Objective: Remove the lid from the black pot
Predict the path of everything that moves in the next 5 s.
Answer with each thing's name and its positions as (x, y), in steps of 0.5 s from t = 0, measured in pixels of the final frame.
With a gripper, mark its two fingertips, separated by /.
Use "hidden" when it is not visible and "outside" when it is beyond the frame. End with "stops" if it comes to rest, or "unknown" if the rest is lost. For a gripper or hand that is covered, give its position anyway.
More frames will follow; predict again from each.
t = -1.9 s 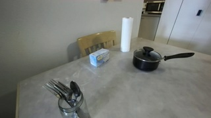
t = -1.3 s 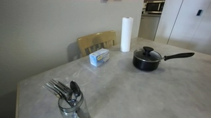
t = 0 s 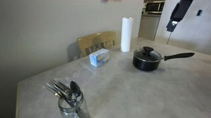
gripper: (168, 28)/(170, 31) (168, 32)/(171, 37) (161, 39)/(161, 44) (158, 42)/(158, 46) (153, 49)/(155, 55) (147, 47)/(147, 54) (148, 47)/(147, 53) (145, 48)/(144, 54) (147, 48)/(148, 55) (148, 48)/(149, 54) (150, 49)/(150, 55)

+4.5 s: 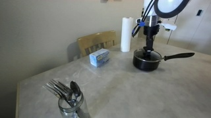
glass lid with black knob: (147, 54) (147, 54) (147, 54) (147, 55) (147, 54) (145, 47) (138, 51) (133, 64) (131, 79) (130, 89) (130, 89)
gripper: (148, 48)/(149, 54) (150, 49)/(150, 55) (148, 49)/(147, 54) (145, 51)/(144, 54) (144, 51)/(144, 53) (142, 43)/(142, 46) (134, 45)/(135, 48) (128, 57)/(131, 61) (126, 79)/(129, 84) (125, 82)/(128, 88) (118, 76)/(124, 89)

